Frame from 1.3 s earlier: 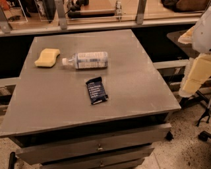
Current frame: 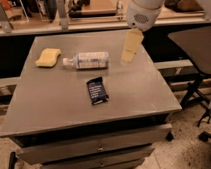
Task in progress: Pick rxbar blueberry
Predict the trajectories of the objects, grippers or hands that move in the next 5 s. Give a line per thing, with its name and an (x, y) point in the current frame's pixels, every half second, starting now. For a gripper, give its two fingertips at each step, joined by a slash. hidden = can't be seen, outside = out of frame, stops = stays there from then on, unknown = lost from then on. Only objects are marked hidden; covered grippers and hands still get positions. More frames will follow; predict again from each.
robot gripper: (125, 65)/(136, 28) (117, 62)/(135, 26) (107, 67)/(132, 32) (95, 74)/(128, 40) (84, 75)/(126, 48) (82, 75)/(123, 49) (80, 82)/(122, 57) (77, 92)/(121, 69) (75, 97)/(122, 79) (83, 100)/(117, 87) (89, 102)/(107, 94)

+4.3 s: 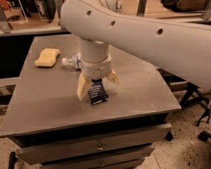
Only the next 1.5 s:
dark blue RXBAR snack bar: (97, 91) (97, 91) (96, 87) (96, 82)
robot gripper: (81, 100)/(120, 84) (87, 101)/(111, 92) (90, 98)/(107, 91) (90, 92)/(107, 86)

